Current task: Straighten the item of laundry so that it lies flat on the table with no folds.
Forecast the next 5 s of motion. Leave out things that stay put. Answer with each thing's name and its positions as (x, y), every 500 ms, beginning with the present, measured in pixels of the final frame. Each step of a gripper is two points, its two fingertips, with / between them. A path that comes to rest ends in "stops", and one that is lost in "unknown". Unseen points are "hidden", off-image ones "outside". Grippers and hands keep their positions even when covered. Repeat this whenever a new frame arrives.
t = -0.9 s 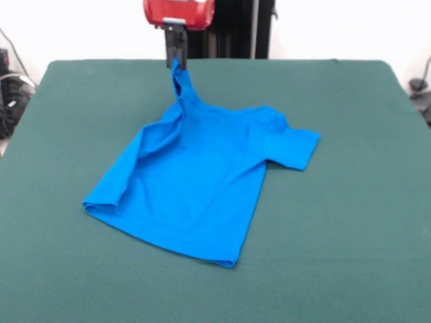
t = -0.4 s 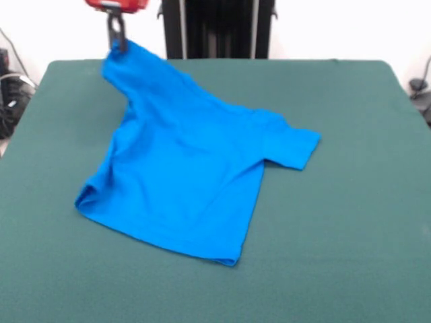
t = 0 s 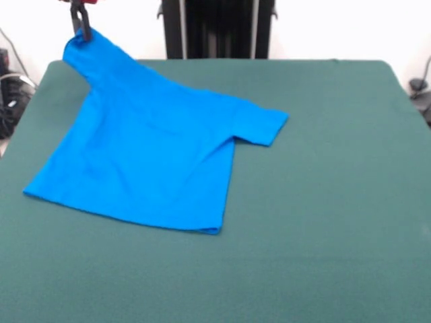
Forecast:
gripper: (86, 40)/(86, 40) (92, 46)/(92, 46) (112, 53)/(92, 51) (109, 52)/(89, 50) (116, 53)/(95, 51) (131, 53)/(108, 51) (128, 42)/(104, 40) (134, 37)/(110, 35) (147, 38)/(122, 36) (162, 39)/(136, 38) (162, 40)/(136, 39)

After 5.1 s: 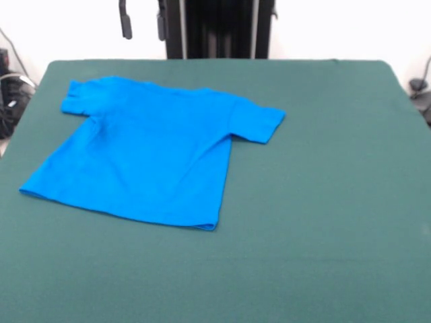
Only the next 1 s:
gripper: (161, 40)/(136, 39) (150, 34)/(124, 33) (103, 8)/(78, 4)

